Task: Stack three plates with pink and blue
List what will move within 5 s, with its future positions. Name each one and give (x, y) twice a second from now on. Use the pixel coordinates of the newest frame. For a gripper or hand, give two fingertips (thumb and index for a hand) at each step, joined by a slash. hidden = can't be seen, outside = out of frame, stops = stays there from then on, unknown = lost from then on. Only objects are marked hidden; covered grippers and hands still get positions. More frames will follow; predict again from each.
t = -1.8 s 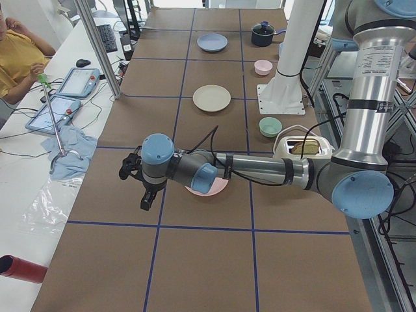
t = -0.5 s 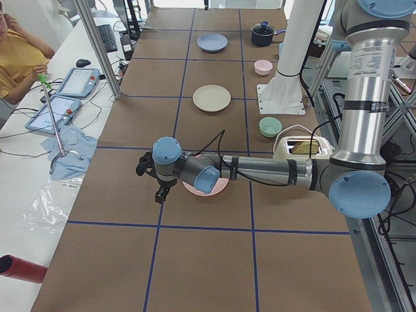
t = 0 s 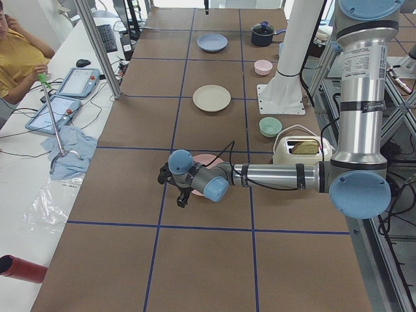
pink plate: (205, 175) (205, 175) (205, 174) (202, 160) (199, 146) (199, 132) (207, 116) (214, 100) (217, 91) (212, 97) (211, 97)
hand (person's right) on the left: (43, 66)/(47, 68) (45, 61)/(50, 63) (47, 57)/(52, 59) stops
hand (person's left) on the right: (9, 24)/(5, 18) (29, 39)/(29, 38) (47, 53)/(52, 57) stops
robot's left gripper: (186, 203)/(194, 185) (195, 201)/(203, 184) (198, 204)/(204, 189) (199, 201)/(202, 193) (199, 188)/(199, 187) (195, 146)/(195, 146) (215, 108)/(215, 107) (223, 103)/(223, 102) (218, 105)/(218, 105) (214, 107)/(214, 103) (204, 105)/(203, 91)
robot's right gripper: (208, 16)/(208, 11) (208, 18)/(207, 14) (209, 18)/(208, 14) (209, 19)/(208, 15) (209, 20)/(208, 17) (207, 22)/(206, 18) (205, 27)/(203, 23) (205, 28)/(203, 24) (205, 28)/(203, 24) (206, 30)/(205, 26) (210, 33)/(208, 30)

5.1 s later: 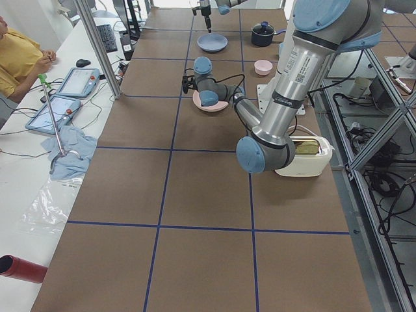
blue plate: (212, 42) (212, 42) (212, 43) (207, 49) (202, 55) (207, 74) (213, 89) (214, 91) (213, 94) stops
robot's left gripper: (203, 105)/(203, 90) (202, 104)/(202, 89) (202, 104)/(202, 90) (202, 104)/(201, 89) (198, 106)/(198, 92) (188, 115)/(189, 100) (185, 117)/(186, 102) (185, 117)/(186, 102) (186, 117)/(186, 102) (185, 121)/(187, 106) (176, 146)/(182, 130)
robot's right gripper: (210, 34)/(209, 30) (212, 37)/(211, 33) (210, 38)/(209, 37) (208, 36)/(208, 36) (205, 40)/(205, 40) (210, 68)/(211, 68) (220, 81)/(220, 81) (219, 80)/(219, 80) (217, 80)/(218, 79) (205, 67)/(211, 64) (197, 46)/(200, 42)

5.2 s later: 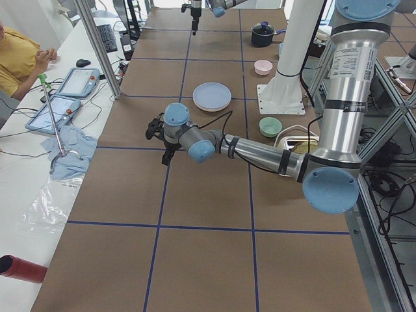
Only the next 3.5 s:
robot's left gripper: (167, 164)/(176, 148) (148, 202)/(162, 184) (145, 208)/(158, 189) (141, 203)/(155, 184) (140, 198)/(154, 180) (141, 196)/(156, 178) (141, 194)/(155, 176) (145, 196)/(159, 178)
robot's right gripper: (194, 35)/(196, 30) (195, 13)/(195, 7) stops

